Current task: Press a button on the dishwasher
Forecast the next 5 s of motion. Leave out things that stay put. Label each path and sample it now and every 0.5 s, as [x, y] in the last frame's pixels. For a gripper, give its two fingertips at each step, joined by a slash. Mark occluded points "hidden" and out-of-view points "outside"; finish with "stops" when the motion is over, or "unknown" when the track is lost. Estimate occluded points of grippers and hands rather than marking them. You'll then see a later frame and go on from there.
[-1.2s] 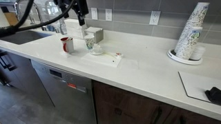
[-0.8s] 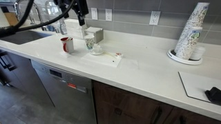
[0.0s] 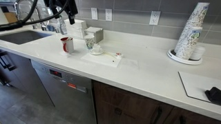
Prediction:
gripper: [73, 24]/[58, 19] [46, 27]/[33, 22] [29, 39]/[20, 33] [27, 54]/[20, 47] [27, 55]/[21, 49] [24, 56]/[15, 51] [22, 63]/[16, 60] [25, 67]/[24, 67] [31, 69]/[31, 69] [34, 69]/[34, 69] [38, 70]/[37, 70]

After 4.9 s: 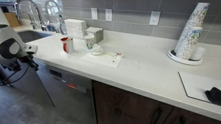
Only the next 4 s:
gripper: [37, 70]/[37, 70] [38, 69]/[37, 69] [40, 69]/[40, 69] [41, 69]/[41, 69] [41, 69]/[41, 69] [40, 70]/[40, 69] [30, 68]/[30, 68] [20, 75]/[18, 74] [45, 74]/[38, 70]

